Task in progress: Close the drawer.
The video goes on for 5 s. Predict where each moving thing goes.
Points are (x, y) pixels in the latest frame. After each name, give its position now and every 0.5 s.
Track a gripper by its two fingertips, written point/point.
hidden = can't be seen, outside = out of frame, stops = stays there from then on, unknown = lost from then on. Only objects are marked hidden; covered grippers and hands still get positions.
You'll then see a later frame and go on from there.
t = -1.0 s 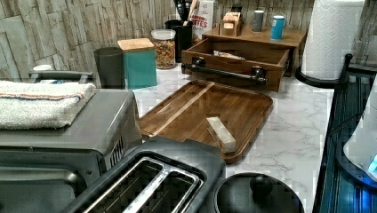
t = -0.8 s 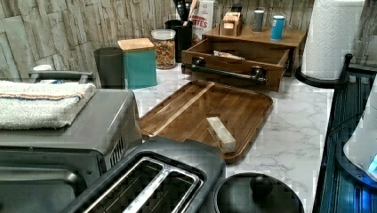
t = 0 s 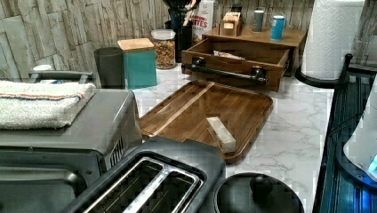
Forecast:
wooden drawer with black pipe handle: (236, 64) (236, 64) (236, 64) (236, 64) (236, 64) (236, 64) (239, 62) (242, 58) (247, 54) (251, 49) (251, 49)
black robot gripper: (178, 30)/(181, 31) (191, 56)/(194, 58) (189, 75)/(193, 76) (196, 92)/(200, 93) (202, 93)/(206, 94) (210, 90)/(213, 91) (214, 81)/(217, 82) (217, 77)/(221, 78) (224, 69)/(228, 70) (230, 65)/(234, 66) (230, 65)/(233, 65)

